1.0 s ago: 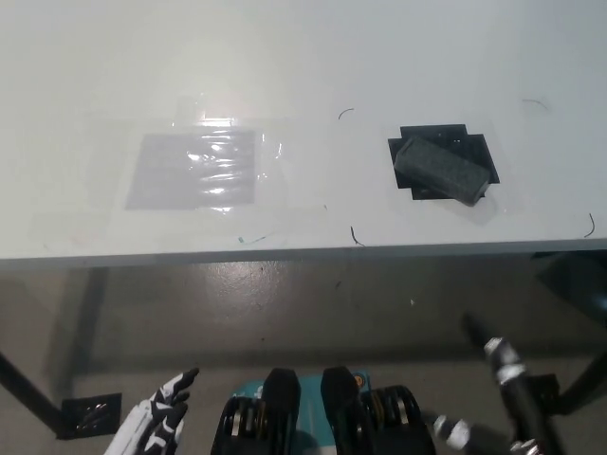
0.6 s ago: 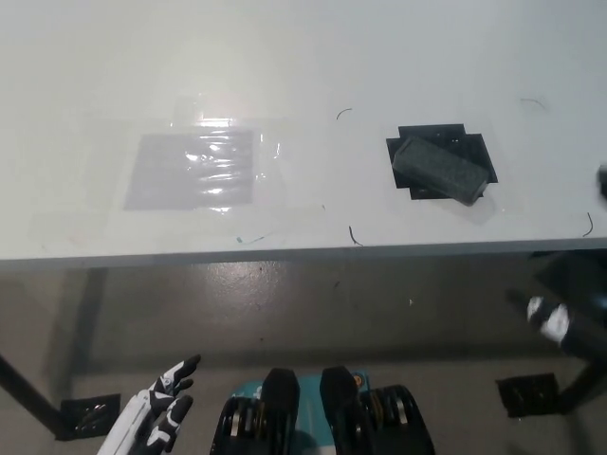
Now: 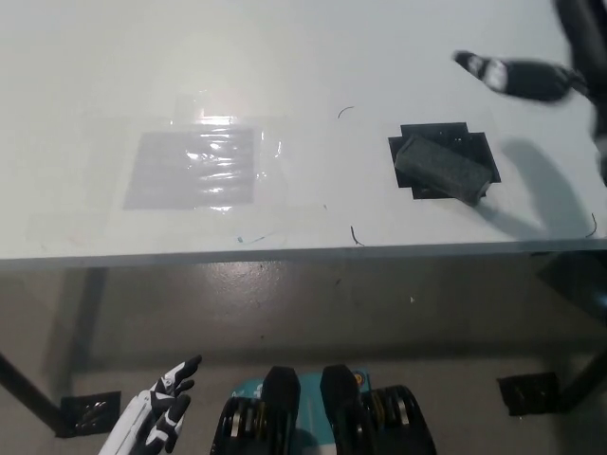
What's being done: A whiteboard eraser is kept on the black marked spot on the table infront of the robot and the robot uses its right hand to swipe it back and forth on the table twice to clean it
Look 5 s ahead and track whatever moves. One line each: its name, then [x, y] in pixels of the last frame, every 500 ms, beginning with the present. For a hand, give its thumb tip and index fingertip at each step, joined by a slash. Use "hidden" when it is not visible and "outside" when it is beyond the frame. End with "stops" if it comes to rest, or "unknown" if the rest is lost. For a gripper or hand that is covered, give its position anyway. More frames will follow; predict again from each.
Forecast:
dark grey whiteboard eraser: [443, 170] [443, 170] [443, 170] [443, 170] [443, 165] [451, 143] [456, 132] [447, 143] [368, 156] [219, 176] [256, 170]
left robot hand: [187, 397]/[200, 357] [186, 395]/[200, 356] [175, 391]/[188, 352] [179, 393]/[188, 352] [181, 392]/[188, 351] [182, 387]/[189, 346] [182, 388]/[190, 348] [179, 407]/[187, 368] [179, 422]/[186, 382] [182, 420]/[187, 381] [185, 420]/[189, 379]
right robot hand: [455, 56]/[536, 0] [416, 106]/[425, 4] [443, 160]/[441, 92] [451, 181]/[451, 114] [454, 186]/[460, 126] [451, 171]/[471, 118] [448, 165]/[475, 108] [440, 176]/[466, 123] [363, 187]/[389, 136] [217, 203]/[241, 156] [257, 198]/[275, 145]

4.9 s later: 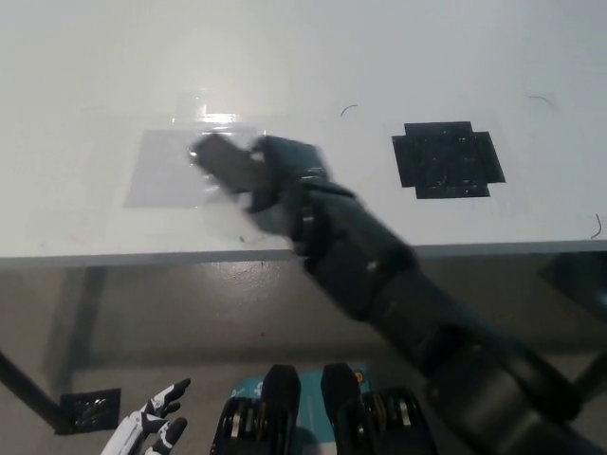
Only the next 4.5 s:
dark grey whiteboard eraser: [236, 171] [335, 167] [410, 155] hidden hidden [430, 146] [421, 157] [473, 153] [487, 152] [487, 152]
left robot hand: [184, 420]/[189, 380] [187, 418]/[189, 376] [187, 413]/[190, 372] [186, 414]/[189, 373] [189, 408]/[193, 365] [193, 408]/[194, 366] [193, 409]/[196, 367] [193, 408]/[195, 365] [196, 403]/[196, 361] [199, 401]/[198, 359]
right robot hand: [238, 200]/[256, 149] [333, 191]/[349, 132] [413, 181]/[425, 122] outside outside [437, 182]/[450, 129] [430, 189]/[439, 139] [482, 187]/[489, 134] [419, 167]/[428, 90] [386, 169]/[406, 58]

